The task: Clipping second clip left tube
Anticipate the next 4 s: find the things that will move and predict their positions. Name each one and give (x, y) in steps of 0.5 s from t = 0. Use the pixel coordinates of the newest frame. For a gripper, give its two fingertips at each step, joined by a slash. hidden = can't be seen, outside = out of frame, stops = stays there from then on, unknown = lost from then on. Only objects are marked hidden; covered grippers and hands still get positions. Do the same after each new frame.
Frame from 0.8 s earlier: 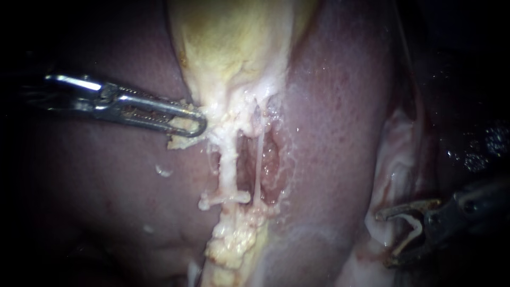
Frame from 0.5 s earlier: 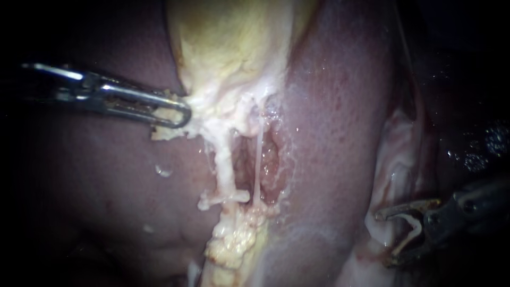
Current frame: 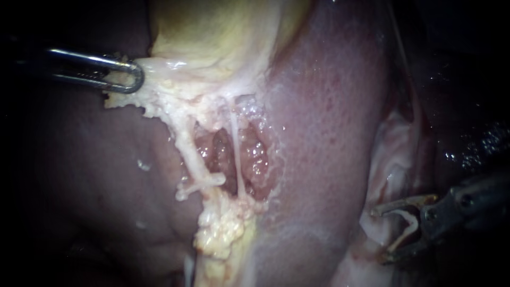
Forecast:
white surgical clip: (402, 227) (323, 207) (275, 181) (260, 176) (245, 181) (223, 190) (208, 193) (206, 212) (203, 217)
yellow gallbladder with ducts: (217, 57) (218, 59) (220, 61) (220, 62) (221, 62) (222, 62) (222, 62) (222, 65) (223, 67)
left gripper: (143, 78)/(140, 83) (147, 81)/(144, 86) (149, 84)/(146, 89) (151, 85)/(148, 90) (152, 86)/(149, 91) (153, 87)/(150, 92) (155, 88)/(151, 92) (154, 90)/(151, 95) (154, 92)/(151, 97)
right gripper: (371, 212)/(382, 260) (287, 191)/(296, 241) (240, 165)/(245, 213) (227, 163)/(232, 207) (213, 168)/(218, 212) (191, 175)/(194, 220) (175, 179)/(180, 222) (172, 201)/(178, 239) (171, 213)/(173, 230)

